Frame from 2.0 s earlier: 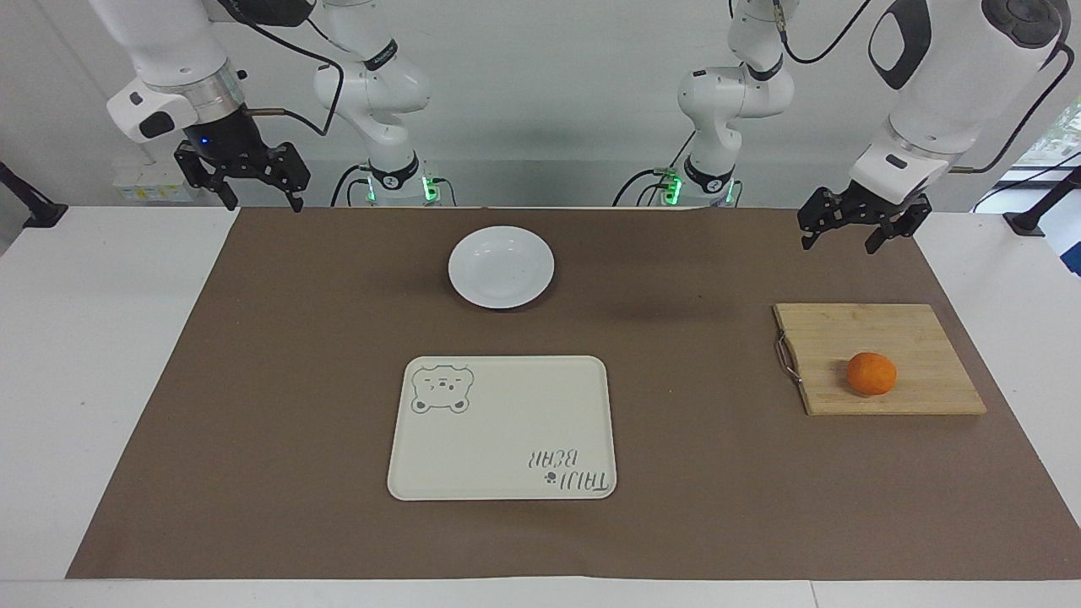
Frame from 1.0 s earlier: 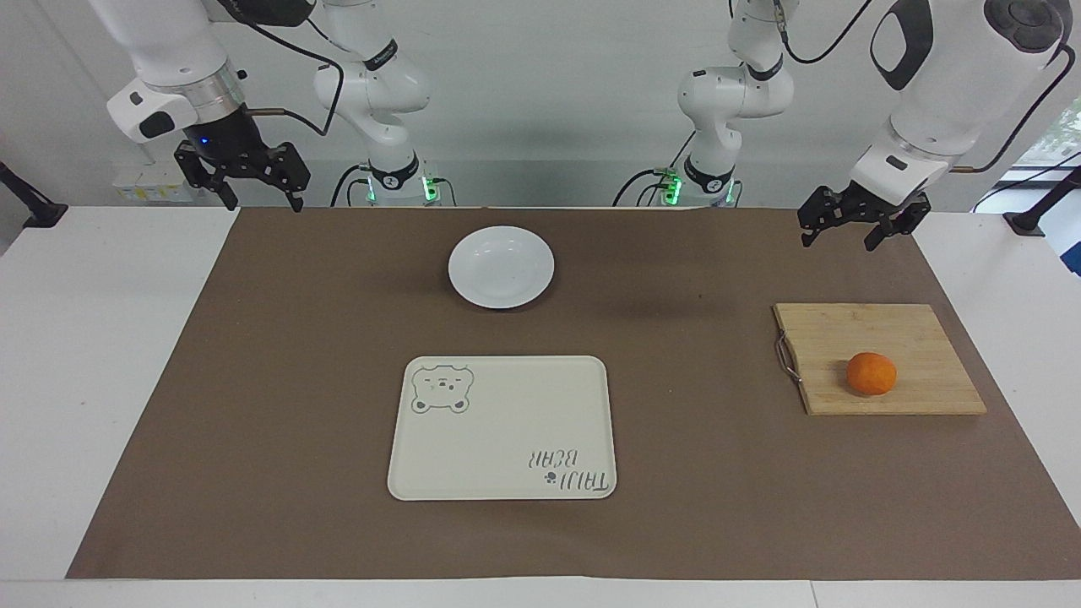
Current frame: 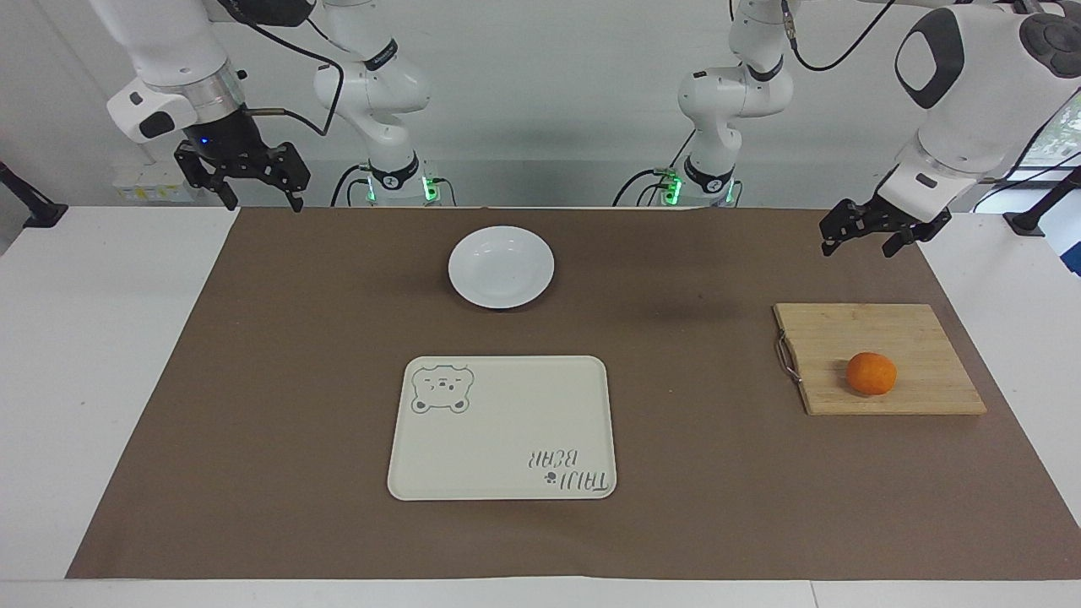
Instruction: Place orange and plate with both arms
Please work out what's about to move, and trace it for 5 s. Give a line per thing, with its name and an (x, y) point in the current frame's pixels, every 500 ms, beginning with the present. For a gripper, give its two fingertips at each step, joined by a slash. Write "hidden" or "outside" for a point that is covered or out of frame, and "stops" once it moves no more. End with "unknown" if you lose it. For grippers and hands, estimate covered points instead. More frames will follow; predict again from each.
orange: (872, 373) (872, 373) (872, 373) (872, 373) (872, 373) (871, 373) (884, 367) (892, 350) (871, 320) (805, 295) (688, 285)
robot's left gripper: (829, 251)/(886, 252) (863, 284)/(918, 286) (879, 329)/(933, 331) (880, 365)/(932, 369) (859, 377)/(909, 382) (846, 383)/(884, 387) (856, 381)/(896, 386) (869, 366)/(910, 367) (855, 328)/(898, 325) (780, 313)/(823, 309) (664, 300)/(706, 294)

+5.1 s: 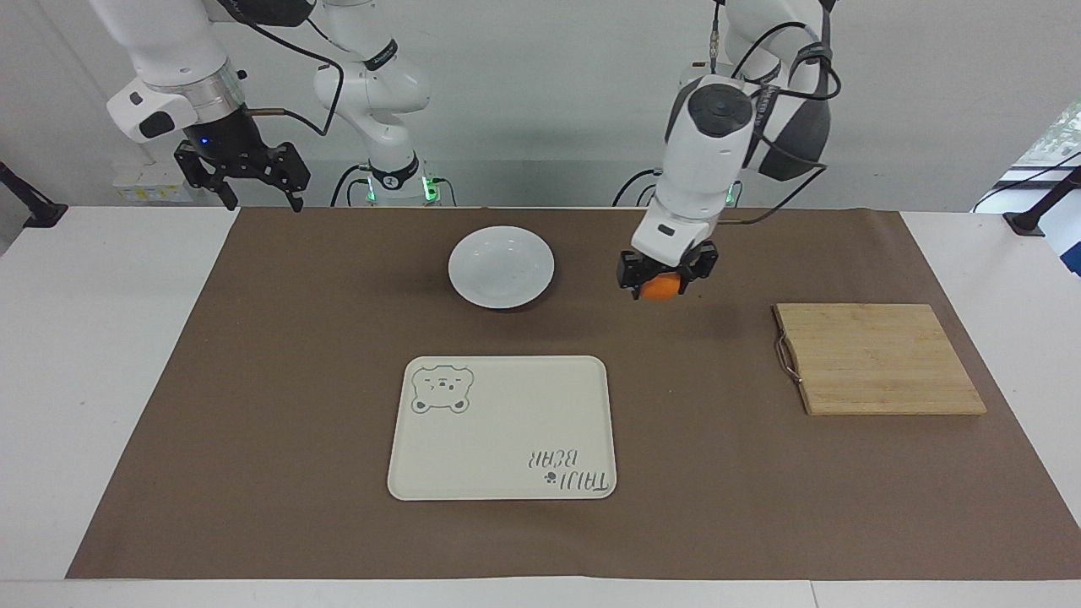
orange: (660, 282) (550, 277) (515, 269) stops
robot's left gripper: (636, 298)/(677, 293) (527, 296)/(563, 291) (493, 284)/(526, 280) (502, 286)/(544, 281) (618, 338)/(665, 335) (731, 346)/(782, 345) (794, 293)/(851, 293) (809, 271)/(866, 271) stops
robot's right gripper: (235, 205)/(296, 207) (235, 205)/(296, 207) (235, 205)/(296, 207) (235, 205)/(296, 207) (235, 205)/(296, 207) (235, 204)/(296, 206) (242, 217)/(302, 216) (335, 258)/(380, 245) (395, 276)/(429, 259) (424, 280)/(451, 261) (444, 285)/(466, 267)

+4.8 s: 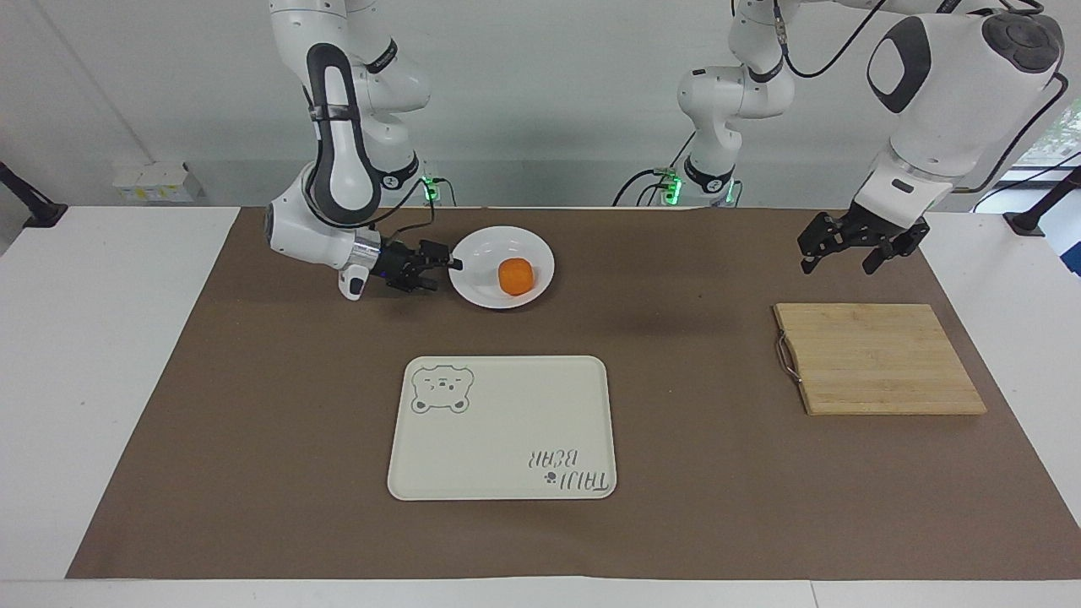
orange: (517, 275) (517, 275) (520, 276) (521, 278) (523, 279) (528, 277) (529, 276) (529, 269) (510, 304) (505, 366) (508, 413)
white plate: (502, 267) (502, 267) (505, 266) (507, 266) (509, 268) (511, 270) (512, 273) (514, 280) (518, 313) (518, 355) (513, 392)
robot's right gripper: (437, 285)/(460, 266) (448, 280)/(470, 263) (461, 276)/(477, 263) (470, 271)/(471, 270) (472, 275)/(472, 274) (473, 279)/(474, 278) (473, 281)/(474, 280) (475, 292)/(475, 291) (476, 335)/(476, 334) (469, 373)/(470, 373) (462, 411)/(463, 411)

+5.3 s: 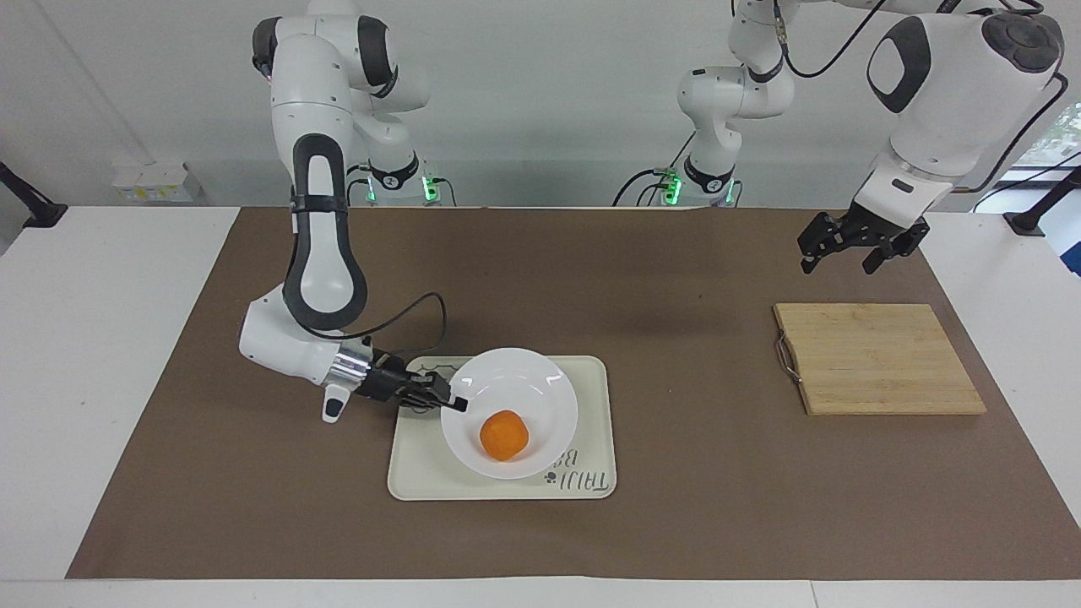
robot's right gripper: (461, 413)/(462, 412) (458, 417)/(459, 417) (456, 419)/(462, 416) (434, 415)/(460, 406) (382, 400)/(419, 393) (310, 351)/(362, 349) (255, 288)/(312, 289) (240, 218)/(300, 218) (244, 217)/(303, 218) (245, 215)/(305, 216) (252, 215)/(312, 216)

